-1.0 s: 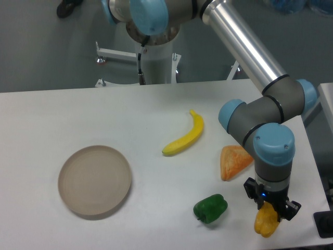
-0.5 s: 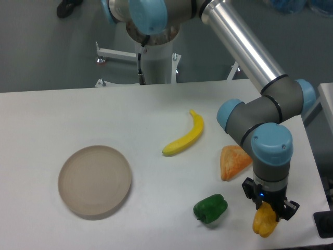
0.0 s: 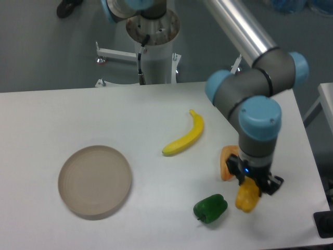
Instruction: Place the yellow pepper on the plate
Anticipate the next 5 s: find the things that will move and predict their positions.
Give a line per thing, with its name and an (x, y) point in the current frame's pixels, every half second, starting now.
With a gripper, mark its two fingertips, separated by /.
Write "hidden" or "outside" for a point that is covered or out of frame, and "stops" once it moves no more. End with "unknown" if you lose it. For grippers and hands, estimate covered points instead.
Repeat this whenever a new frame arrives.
yellow pepper: (248, 195) (201, 171) (133, 169) (118, 173) (103, 178) (97, 179) stops
gripper: (256, 192)/(246, 187) (202, 165)/(193, 161) (137, 163)/(127, 161) (109, 166)/(100, 164) (106, 173)/(97, 171) (102, 174)/(93, 172) (103, 174)/(91, 171) (115, 177)/(86, 170) (168, 178)/(139, 170) (202, 173)/(174, 161) (208, 172)/(180, 160)

